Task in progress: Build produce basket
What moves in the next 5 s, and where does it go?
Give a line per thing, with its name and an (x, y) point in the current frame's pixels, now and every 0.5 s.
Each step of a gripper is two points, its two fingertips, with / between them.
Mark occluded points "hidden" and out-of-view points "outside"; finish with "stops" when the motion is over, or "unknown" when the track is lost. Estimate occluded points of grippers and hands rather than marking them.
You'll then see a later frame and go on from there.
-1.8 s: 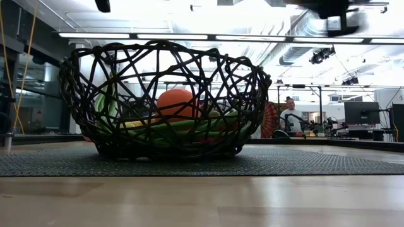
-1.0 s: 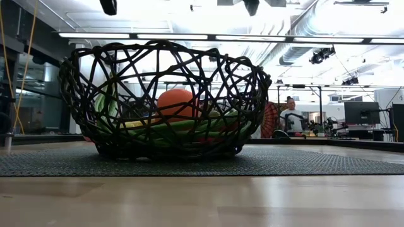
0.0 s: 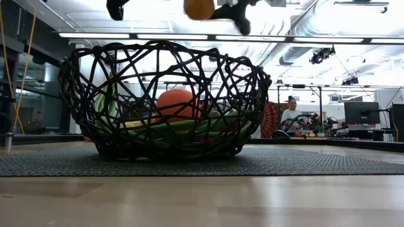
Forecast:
yellow-orange round fruit: (199, 6) (145, 49) (140, 76) (152, 92) (153, 93) (142, 109) (135, 120) stops
robot's left gripper: outside outside outside outside outside outside outside outside (129, 3)/outside outside (135, 2)/outside
robot's right gripper: outside/(204, 14) (147, 33)/(154, 58) (142, 60)/(151, 81) (150, 79)/(161, 93) (151, 80)/(161, 94) (150, 78)/(161, 94) (158, 73)/(172, 95) (212, 44)/(219, 66) (242, 2)/(245, 35) outside/(248, 31) outside/(248, 32)

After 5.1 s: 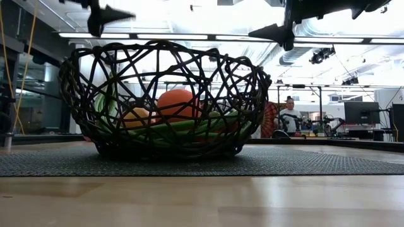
robot's left gripper: (136, 15)/outside (99, 87)/(113, 87) (105, 102)/(120, 102) (115, 83)/(128, 77) (56, 60)/(67, 42) outside outside outside outside outside (65, 18)/(65, 18)
robot's right gripper: outside/(248, 33) (247, 6)/(250, 40) (247, 8)/(251, 42) (249, 18)/(254, 50) (250, 22)/(256, 54) (251, 23)/(257, 55) (251, 24)/(257, 56) (252, 24)/(257, 56) (252, 25)/(258, 57) stops

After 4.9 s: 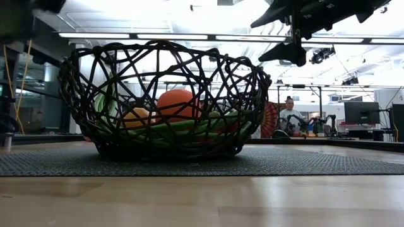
red fruit cluster with leaves: hidden (143, 2) (146, 3) (148, 6) (151, 22) (125, 55) (112, 81) (107, 99) (111, 108) stops
robot's left gripper: (31, 38)/(31, 38) outside outside outside (159, 0)/outside (150, 38)/(150, 38) (149, 59)/(149, 59) (145, 89)/(145, 89) (144, 87)/(147, 74) (157, 21)/outside outside
robot's right gripper: (251, 28)/(258, 58) (247, 9)/(251, 42) outside/(248, 33) outside/(248, 32) outside/(248, 32) (246, 0)/(249, 33) (246, 3)/(249, 36) (246, 4)/(249, 37) (246, 4)/(249, 36) (246, 2)/(249, 34) outside/(248, 32)

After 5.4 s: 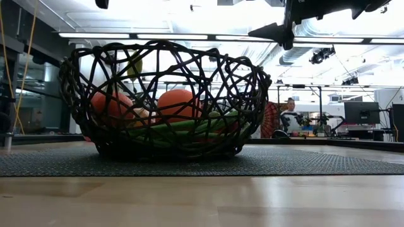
robot's left gripper: outside outside outside outside (142, 2)/outside (141, 12)/outside (113, 75)/(134, 70) (97, 97)/(121, 99) (90, 111)/(113, 116) (86, 121)/(109, 127) (86, 122)/(106, 128)
robot's right gripper: outside/(248, 32) outside outside/(246, 2) outside/(246, 3) outside/(246, 3) outside/(246, 3) outside/(246, 5) outside/(246, 6) outside/(246, 13) outside/(247, 20) outside/(247, 21)

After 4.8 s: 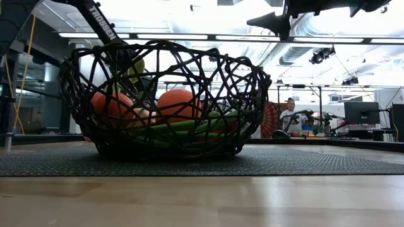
robot's left gripper: (85, 122)/(107, 129) (90, 125)/(102, 129) (98, 119)/(106, 122) (102, 103)/(105, 104) (101, 113)/(101, 113) (98, 123)/(98, 123) (117, 102)/(117, 102) (119, 75)/(120, 76) (115, 89)/(125, 89) (114, 103)/(128, 101) (116, 125)/(132, 124)

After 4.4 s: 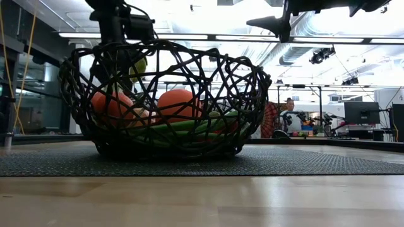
pink apple: hidden hidden hidden hidden hidden (160, 19) (157, 0) (157, 0) (157, 0) (162, 9) (149, 74)
robot's left gripper: (114, 100)/(128, 98) (115, 121)/(131, 120) (120, 130)/(137, 130) (121, 130)/(135, 130) (128, 109)/(140, 106) (153, 6)/outside outside outside outside (157, 17)/outside (145, 73)/(145, 55)

